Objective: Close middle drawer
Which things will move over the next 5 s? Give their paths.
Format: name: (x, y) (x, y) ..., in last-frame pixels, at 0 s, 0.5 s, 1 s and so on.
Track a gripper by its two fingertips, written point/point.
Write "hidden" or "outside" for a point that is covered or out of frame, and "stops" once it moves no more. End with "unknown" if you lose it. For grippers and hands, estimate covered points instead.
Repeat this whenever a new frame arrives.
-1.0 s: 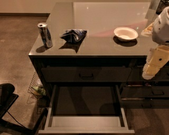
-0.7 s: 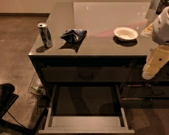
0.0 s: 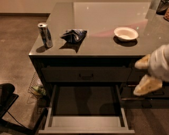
dark gray drawer with metal handle: (86, 110) (86, 110) (86, 110) (86, 110) (86, 110) (86, 110) (86, 110) (86, 109) (86, 108) (86, 105) (86, 104)
white robot gripper with yellow fingers: (135, 65)/(135, 93) (134, 95)/(133, 105) (134, 115)/(133, 118) (129, 120)/(129, 123) outside outside outside outside (110, 134)/(109, 134) (108, 131)/(107, 133) (105, 127)/(105, 129)

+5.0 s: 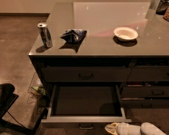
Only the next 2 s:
dark gray drawer with metal handle: (86, 104) (86, 100) (86, 96) (86, 90) (86, 84)
white robot gripper with yellow fingers: (105, 127)/(105, 129) (104, 124)/(104, 126) (104, 122)/(103, 124) (103, 112)/(103, 113) (102, 102)/(101, 103)

